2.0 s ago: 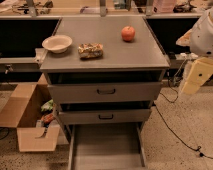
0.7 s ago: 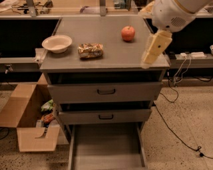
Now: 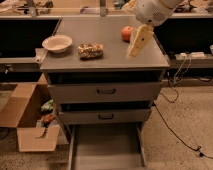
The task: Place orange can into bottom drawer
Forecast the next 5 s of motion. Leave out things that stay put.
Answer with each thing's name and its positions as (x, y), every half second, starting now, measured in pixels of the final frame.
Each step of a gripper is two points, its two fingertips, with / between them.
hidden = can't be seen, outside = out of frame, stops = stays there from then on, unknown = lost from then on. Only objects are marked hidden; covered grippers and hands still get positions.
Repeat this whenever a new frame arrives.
orange can: (91, 51) (91, 51) (91, 51) (91, 51) (91, 51) (90, 51) (87, 51) (89, 50) (93, 54) (101, 62) (114, 75)
robot gripper with yellow fingers: (129, 58)/(122, 9) (121, 61)/(117, 17) (112, 62)/(112, 24) (102, 62)/(104, 28) (95, 62)/(99, 32) (90, 59)/(94, 39) (89, 58)/(91, 44) (92, 57)/(94, 42) (96, 62)/(98, 45) (103, 70)/(103, 52) (117, 83)/(117, 64)

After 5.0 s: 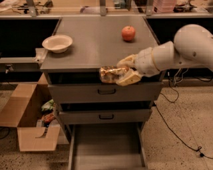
orange can: (114, 75) (124, 88) (123, 90) (123, 106) (122, 123) (120, 138) (113, 151) (111, 158) (112, 157) (114, 153) (116, 149)
robot gripper with yellow fingers: (117, 83)/(117, 64) (126, 96)/(127, 79) (125, 98)/(126, 81) (124, 113)/(126, 97) (123, 129)/(125, 114) (121, 144)/(123, 130) (114, 157)/(117, 144) (112, 163)/(115, 152) (113, 163)/(115, 151) (115, 159)/(117, 147) (117, 154)/(119, 143)

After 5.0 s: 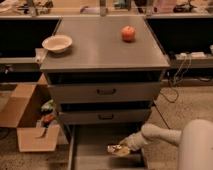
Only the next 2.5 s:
orange can: (116, 149) (119, 145) (120, 142) (122, 142) (123, 142) (124, 142)
robot gripper with yellow fingers: (117, 154)/(119, 143) (119, 149)/(122, 139) (121, 147)/(123, 137) (123, 147)/(124, 137) stops

